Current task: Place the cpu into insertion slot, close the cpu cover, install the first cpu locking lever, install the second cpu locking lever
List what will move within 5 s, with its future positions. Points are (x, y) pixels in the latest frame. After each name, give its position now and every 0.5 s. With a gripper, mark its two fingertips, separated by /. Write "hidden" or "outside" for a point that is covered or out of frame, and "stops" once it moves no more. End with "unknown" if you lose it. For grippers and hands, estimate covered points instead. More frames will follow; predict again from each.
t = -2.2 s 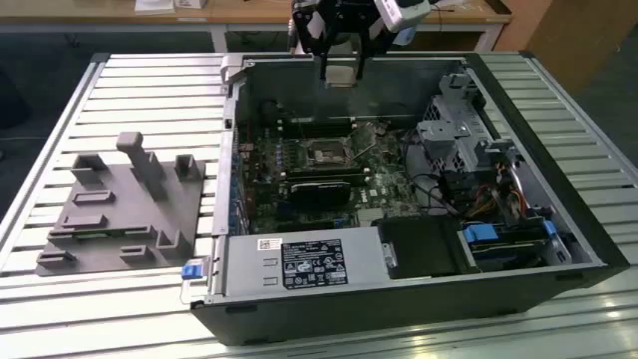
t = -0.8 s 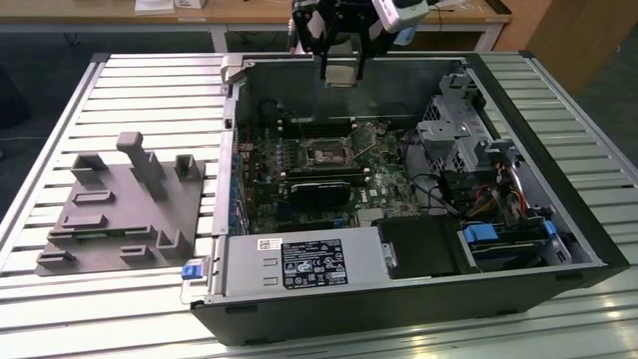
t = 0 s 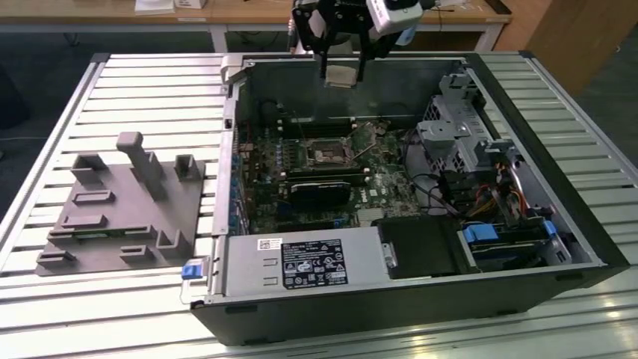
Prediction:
gripper: (355, 87)/(325, 84) (355, 87)/(326, 84) (356, 88)/(327, 83) (356, 89)/(327, 83) (357, 90)/(328, 83) (357, 92)/(329, 83) (358, 93)/(330, 83) (358, 95)/(332, 84) (358, 97)/(333, 85) stops

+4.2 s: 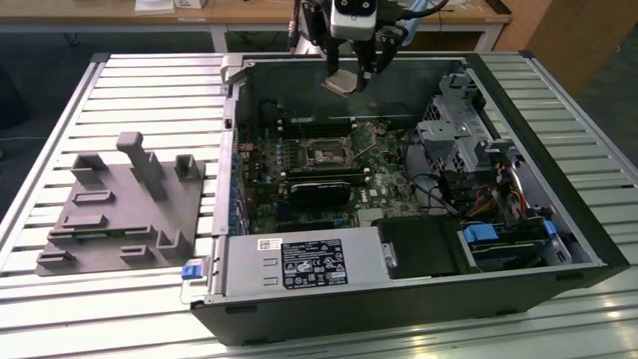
gripper: (358, 98)/(334, 85) (358, 99)/(335, 86) (358, 101)/(336, 87) (357, 103)/(338, 87) (357, 105)/(339, 88) (356, 107)/(340, 89) (355, 109)/(342, 90) (354, 110)/(343, 92) (353, 112)/(344, 93) stops

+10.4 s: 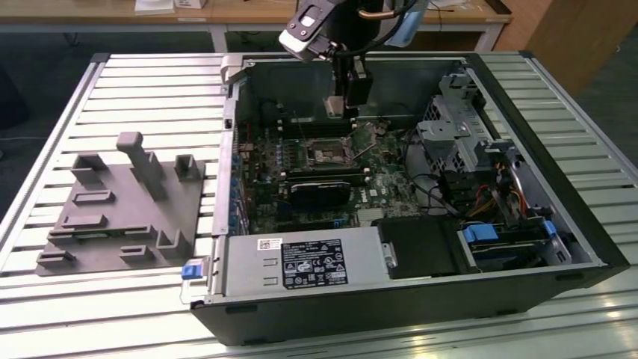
silver CPU chip: (341, 106) (340, 108) (340, 108) (340, 110) (340, 111) (339, 112) (339, 114) stops

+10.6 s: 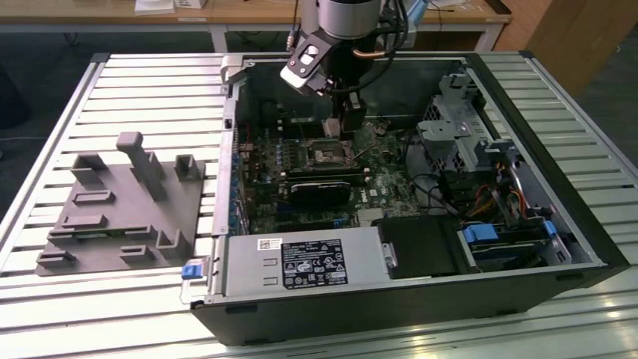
silver CPU chip: (336, 128) (336, 128) (336, 129) (335, 131) (334, 134) (333, 137) (332, 139) (330, 142) (329, 145) (328, 148) (327, 150)
gripper: (345, 144)/(339, 126) (344, 146)/(338, 127) (344, 146)/(338, 128) (343, 147)/(338, 129) (342, 147)/(336, 129) (339, 150)/(334, 133) (338, 154)/(333, 136) (337, 157)/(332, 140) (336, 160)/(331, 143) stops

